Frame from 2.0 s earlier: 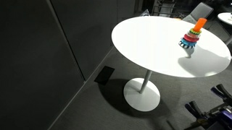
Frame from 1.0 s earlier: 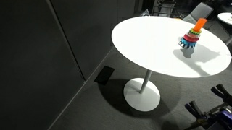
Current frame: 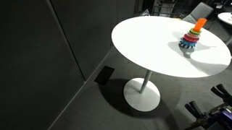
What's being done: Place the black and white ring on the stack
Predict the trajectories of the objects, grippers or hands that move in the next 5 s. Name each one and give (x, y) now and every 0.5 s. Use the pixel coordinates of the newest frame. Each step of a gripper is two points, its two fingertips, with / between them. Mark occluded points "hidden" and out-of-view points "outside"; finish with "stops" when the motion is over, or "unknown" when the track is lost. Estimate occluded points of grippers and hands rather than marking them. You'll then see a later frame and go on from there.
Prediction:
ring stacking toy with orange post: (192, 35) (192, 35) (192, 35) (192, 35) (192, 35) (192, 35) (192, 35) (189, 35) (186, 35) (183, 34) (180, 37)
gripper: outside/(219, 14) (228, 9)/(213, 12) (224, 8)/(209, 11) (223, 9)/(208, 13) (216, 14)/(202, 17) (209, 17)/(196, 19) (206, 21)/(195, 23) (202, 23)/(196, 24) (198, 22)/(192, 23) (193, 20)/(188, 21) (190, 24)/(185, 25)

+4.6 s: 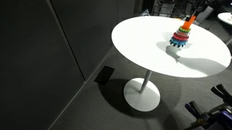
ring stacking toy with orange post: (182, 34) (180, 38) (179, 40) stops
gripper: (193, 20)/(187, 21) (190, 25)/(185, 26) (193, 22)/(185, 24) (199, 19)/(188, 21) (206, 18)/(194, 20) (209, 21)/(196, 23) (206, 27)/(193, 29) (202, 29)/(189, 31) (201, 30)/(188, 32) (199, 31)/(187, 33) (196, 34)/(183, 35)

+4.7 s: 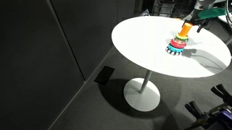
black and white ring: hidden hidden hidden hidden hidden hidden hidden hidden (185, 30) (188, 21) (189, 18)
gripper: (197, 32)/(185, 34) (195, 35)/(183, 36) (194, 37)/(182, 37) (193, 37)/(181, 37) (192, 38)/(180, 39) (191, 39)/(180, 39) (189, 39)/(180, 39) (191, 38)/(182, 38) (192, 30)/(183, 30) (192, 23)/(184, 23) (193, 18)/(184, 19)

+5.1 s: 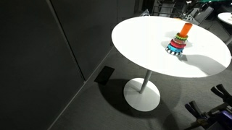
black and white ring: (189, 18) (189, 17) (189, 17) (192, 17) (195, 17) (194, 19) (192, 20) (191, 21) (190, 22) stops
gripper: (194, 18)/(184, 18) (193, 17)/(183, 18) (193, 16)/(184, 17) (197, 15)/(187, 16) (200, 17)/(190, 18) (198, 20)/(188, 21) (197, 20)/(187, 21) (196, 22)/(186, 23) stops

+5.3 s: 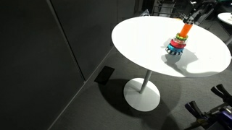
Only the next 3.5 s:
black and white ring: (188, 22) (187, 23) (185, 29) (182, 35) stops
gripper: (194, 22)/(185, 23) (194, 22)/(184, 24) (193, 25)/(183, 27) (196, 25)/(182, 26) (198, 27)/(185, 30) (205, 24)/(192, 27) (221, 18)/(207, 21) outside/(219, 18)

